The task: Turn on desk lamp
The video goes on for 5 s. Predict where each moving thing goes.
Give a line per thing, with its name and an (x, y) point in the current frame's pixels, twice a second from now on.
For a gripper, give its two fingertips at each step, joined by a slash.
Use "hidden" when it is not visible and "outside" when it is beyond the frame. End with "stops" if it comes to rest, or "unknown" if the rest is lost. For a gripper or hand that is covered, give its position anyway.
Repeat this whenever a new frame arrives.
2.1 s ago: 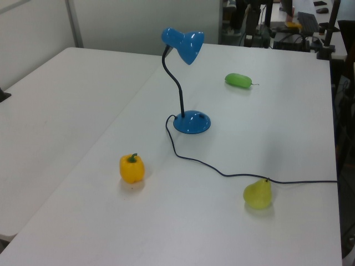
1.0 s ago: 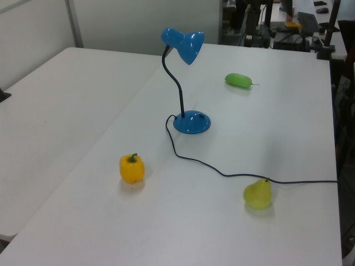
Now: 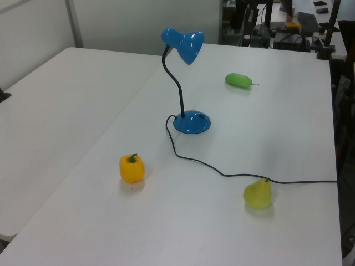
gripper: (245, 46)/(245, 46) (244, 50)/(244, 50) (241, 74)/(241, 74) (226, 93)/(226, 93) (215, 100)/(215, 100) (204, 108)/(204, 108) (201, 113)/(201, 113) (202, 116)/(202, 116) stops

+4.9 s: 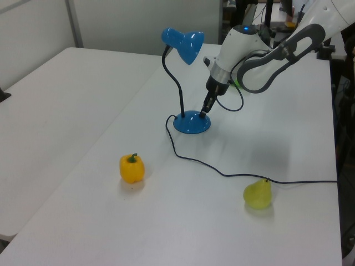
gripper: (202, 117)/(202, 117) (201, 116)/(201, 116) (199, 116)/(199, 116) (204, 119)/(204, 119) (206, 118)/(206, 118) (202, 108)/(202, 108) (200, 113)/(200, 113) (198, 114)/(198, 114) stops

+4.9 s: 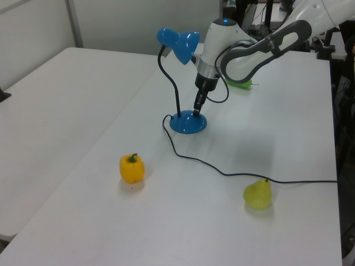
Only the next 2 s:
gripper: (196, 115)/(196, 115) (195, 116)/(195, 116) (197, 115)/(197, 115) (231, 100)/(230, 103) (269, 59)/(269, 71)

